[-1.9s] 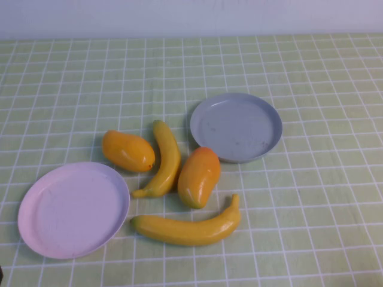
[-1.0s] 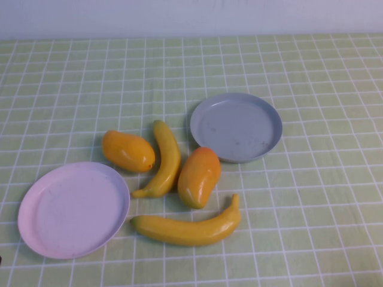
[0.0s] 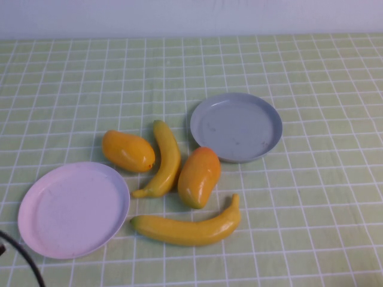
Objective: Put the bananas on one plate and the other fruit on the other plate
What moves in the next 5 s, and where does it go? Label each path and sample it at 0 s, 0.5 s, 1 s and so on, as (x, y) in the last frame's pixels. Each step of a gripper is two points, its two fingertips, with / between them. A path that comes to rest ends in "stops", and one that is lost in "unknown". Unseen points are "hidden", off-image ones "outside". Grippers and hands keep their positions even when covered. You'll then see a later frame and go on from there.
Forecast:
yellow-orange mango: (128, 151) (128, 151) (128, 151) (128, 151) (128, 150) (130, 147) (132, 143) (113, 156) (81, 181) (54, 201) (51, 207)
robot's left gripper: outside (53, 159)/(53, 159) (97, 121)/(97, 121) (131, 124)/(127, 152) (134, 124)/(125, 154) (136, 132)/(128, 160) (136, 136)/(129, 160) (118, 74)/(128, 103) (72, 131)/(98, 150) (42, 191)/(73, 204) (31, 200)/(69, 211)

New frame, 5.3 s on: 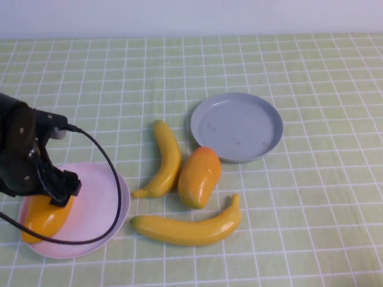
red-tipped orange mango: (199, 177) (199, 177) (199, 177) (197, 176) (195, 177) (194, 177) (187, 173) (158, 154) (106, 184) (86, 204) (90, 208)
robot's left gripper: (21, 191)/(62, 202) (119, 148)/(157, 163) (187, 153)/(221, 171) (185, 164)/(216, 183) (184, 167)/(211, 184) (184, 168)/(210, 184) (184, 168)/(210, 184) (160, 140)/(191, 159) (86, 156)/(121, 175) (84, 181)/(120, 189) (77, 194)/(111, 204)

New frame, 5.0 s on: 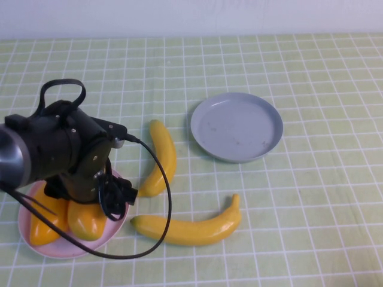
red-tipped orange mango: (90, 208) (97, 209) (101, 211) stops
robot's left gripper: (77, 194)/(111, 204) (70, 177)/(110, 189) (115, 166)/(116, 166) (66, 207)/(66, 207) (59, 186)/(59, 186) outside outside outside stops

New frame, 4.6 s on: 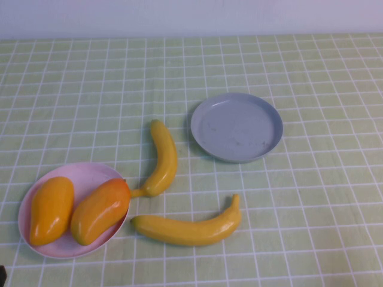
larger yellow banana: (190, 228) (190, 228) (190, 228) (189, 228) (187, 227) (186, 227) (197, 213) (233, 162) (267, 109) (252, 115) (251, 116)
robot's right gripper: outside outside (290, 193)/(290, 193) (203, 218)/(203, 193) (200, 233)/(197, 208) (179, 245)/(176, 214) (182, 242)/(185, 224) (232, 119)/(249, 112) (246, 102)/(261, 99) (230, 116)/(257, 110) (167, 118)/(194, 111)

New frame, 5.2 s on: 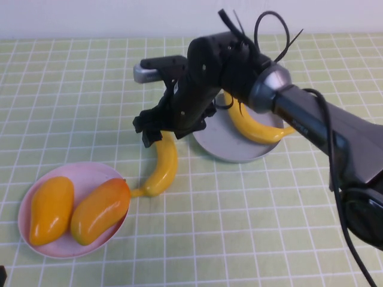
smaller yellow banana: (162, 161) (161, 164) (172, 129) (206, 120) (220, 118) stops
robot's right gripper: (148, 140)/(175, 135) (150, 164)/(174, 158) (169, 129)/(185, 124) (216, 112)/(232, 107) (215, 122)/(239, 114) (212, 87)/(229, 81) (281, 119)/(281, 119) (377, 209)/(377, 209) outside outside outside

